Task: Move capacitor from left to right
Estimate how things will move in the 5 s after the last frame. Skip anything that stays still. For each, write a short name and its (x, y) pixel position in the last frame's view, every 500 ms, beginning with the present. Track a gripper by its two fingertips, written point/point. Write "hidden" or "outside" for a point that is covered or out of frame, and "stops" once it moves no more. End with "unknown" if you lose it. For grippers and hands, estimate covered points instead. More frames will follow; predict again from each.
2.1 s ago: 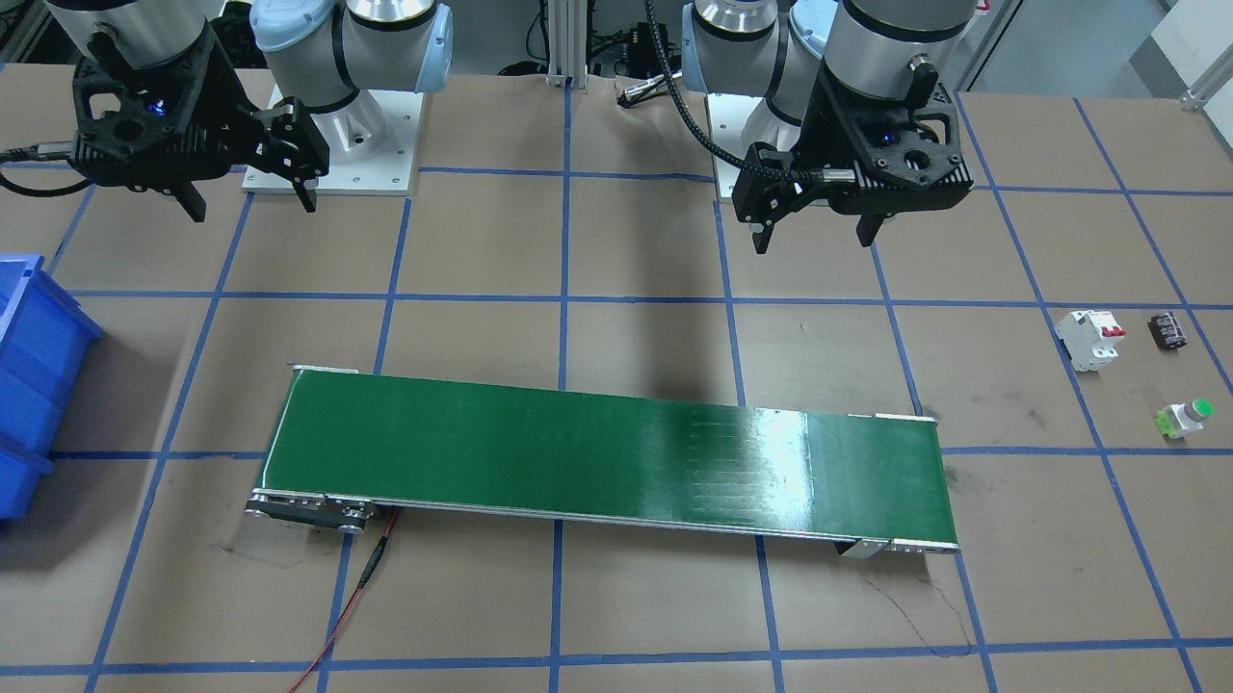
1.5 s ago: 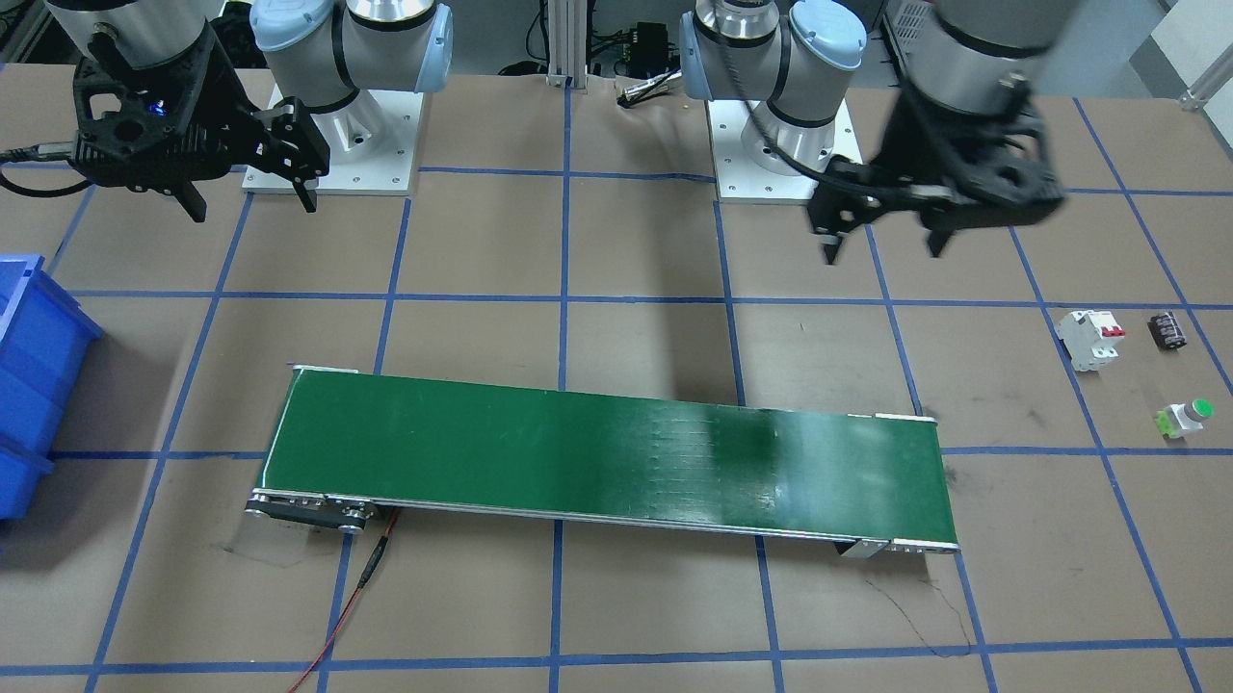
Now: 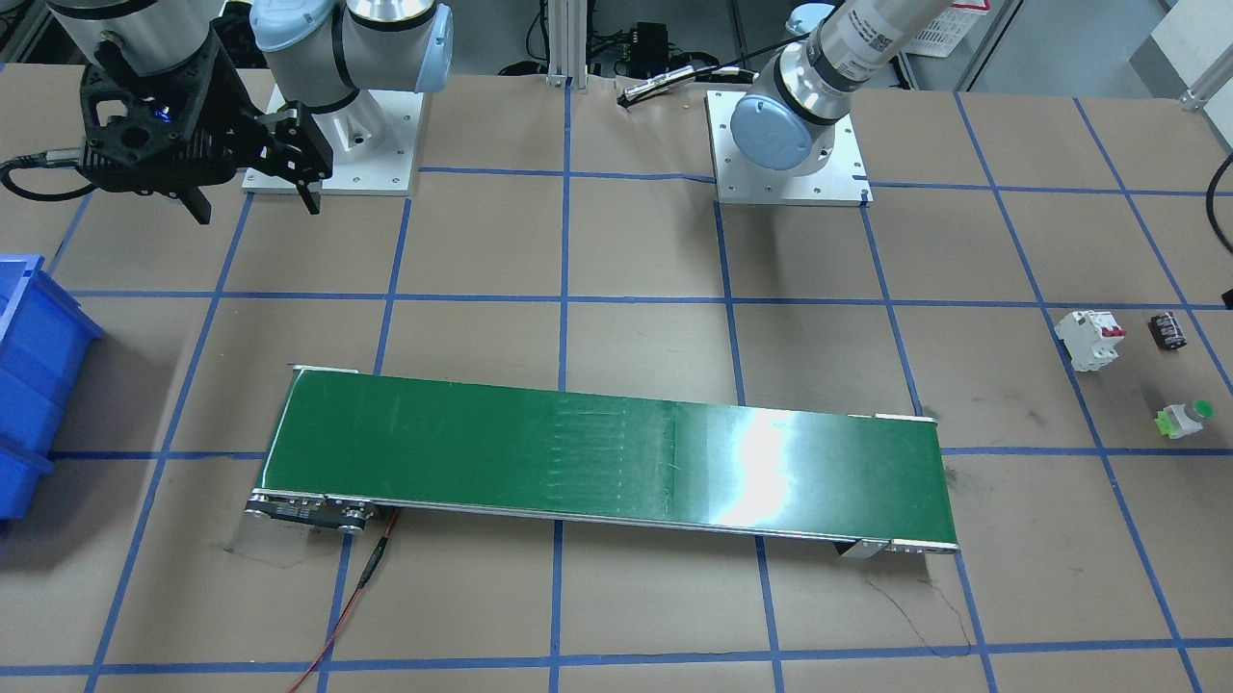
small black capacitor: (1168, 331) (1168, 331) (1168, 331) (1168, 331) (1168, 331) (1168, 331) (1148, 345) (1117, 367) (1086, 388) (1028, 418) (959, 450)
robot's left gripper: outside/(1223, 310) outside/(1202, 337) (1225, 354)/(1166, 346) (1211, 349)/(1154, 340) (1195, 347)/(1142, 338) (1178, 346)/(1144, 340) (1179, 329)/(1159, 325) (1214, 318)/(1191, 315) (1126, 387)/(1100, 385) (1009, 443)/(982, 441) (960, 471)/(933, 469)

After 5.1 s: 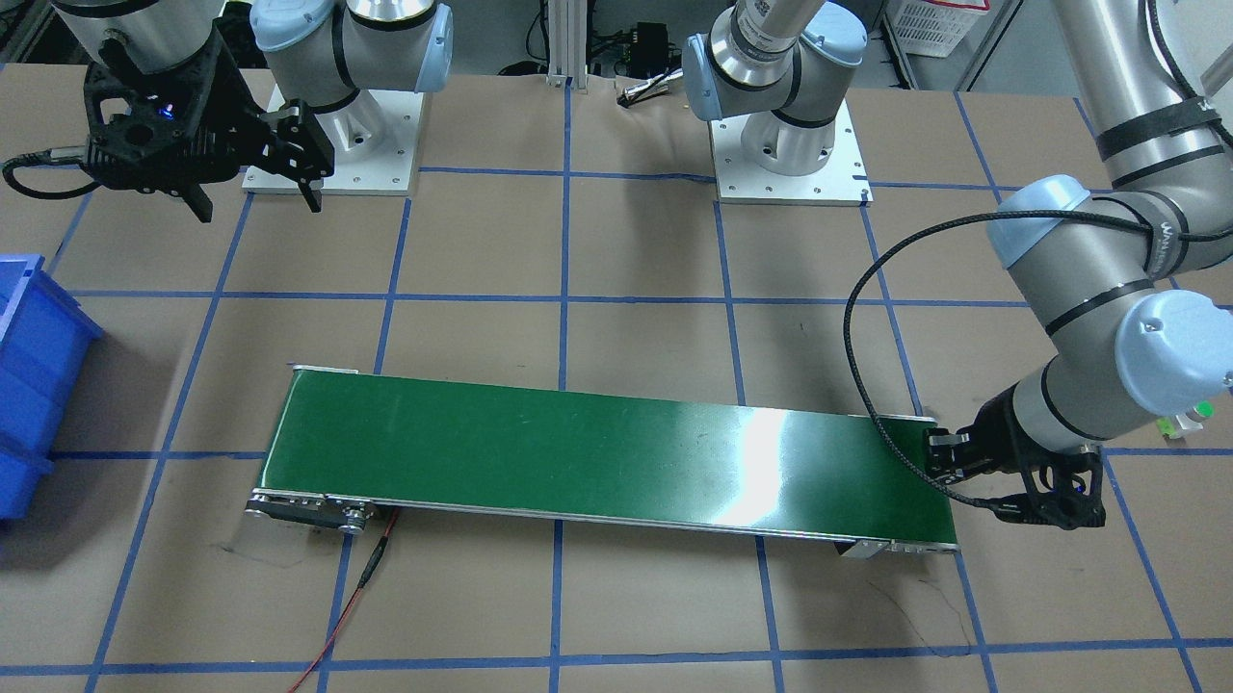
small black capacitor: (942, 458) (929, 463) (914, 467) (897, 472) (871, 473) (837, 471) (801, 468) (765, 465) (729, 462) (694, 459) (659, 456)
robot's left gripper: (953, 474)/(926, 473) (934, 479)/(908, 477) (923, 479)/(898, 478) (915, 489)/(890, 487) (894, 488)/(825, 484) (910, 363)/(830, 363) (844, 241)/(753, 241) (823, 220)/(728, 213) stops
robot's right gripper: (316, 210)/(215, 218) (317, 209)/(217, 218) (317, 207)/(217, 216) (315, 205)/(215, 214) (315, 205)/(214, 215) (315, 207)/(214, 216) (324, 284)/(227, 294) (372, 406)/(288, 421) (396, 427)/(323, 440) stops

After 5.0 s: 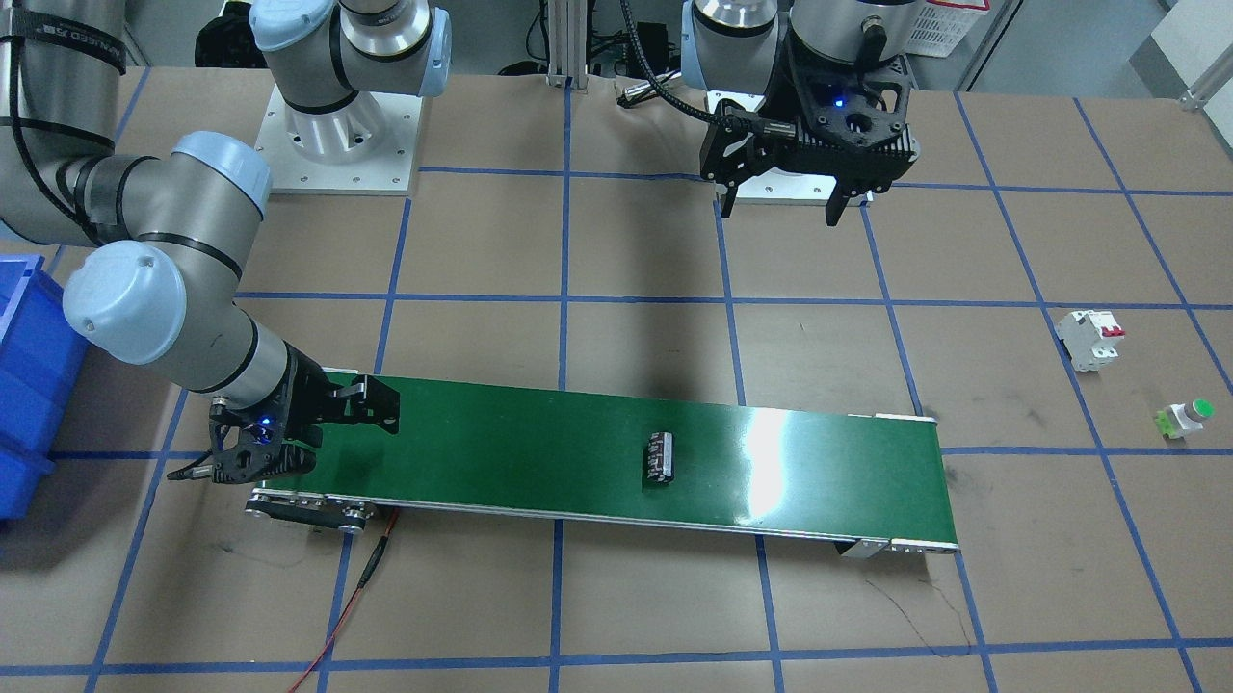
small black capacitor: (659, 456) (623, 454) (589, 451) (555, 447) (518, 444) (481, 442) (444, 440) (405, 438) (349, 436) (270, 434) hidden
robot's right gripper: (395, 426)/(324, 438) (396, 431)/(327, 436) (396, 431)/(327, 437) (397, 431)/(328, 437) (404, 429)/(334, 434) (433, 424)/(363, 425) (436, 424)/(367, 423) (425, 427)/(359, 425) (391, 432)/(355, 430) (317, 438)/(286, 437) (76, 402)/(38, 407)

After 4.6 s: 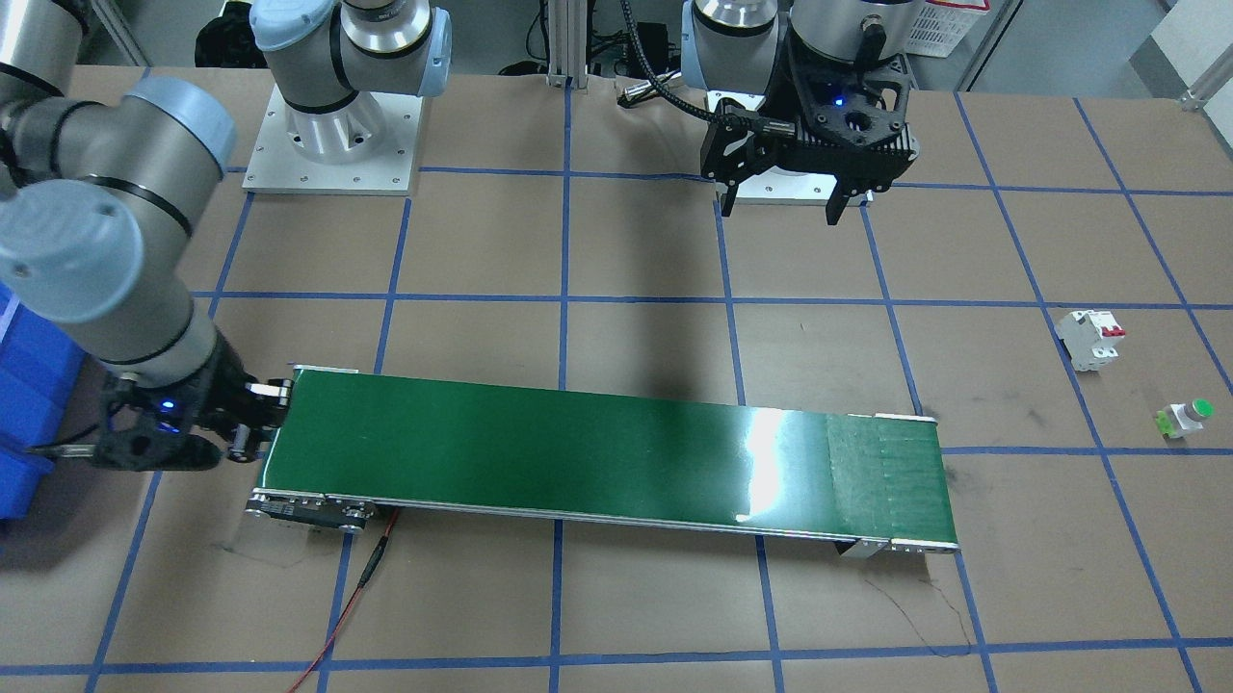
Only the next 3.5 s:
robot's right gripper: (270, 433)/(238, 433) (0, 388)/outside outside outside outside (71, 304)/outside (251, 233)/(146, 243) (353, 204)/(252, 210)

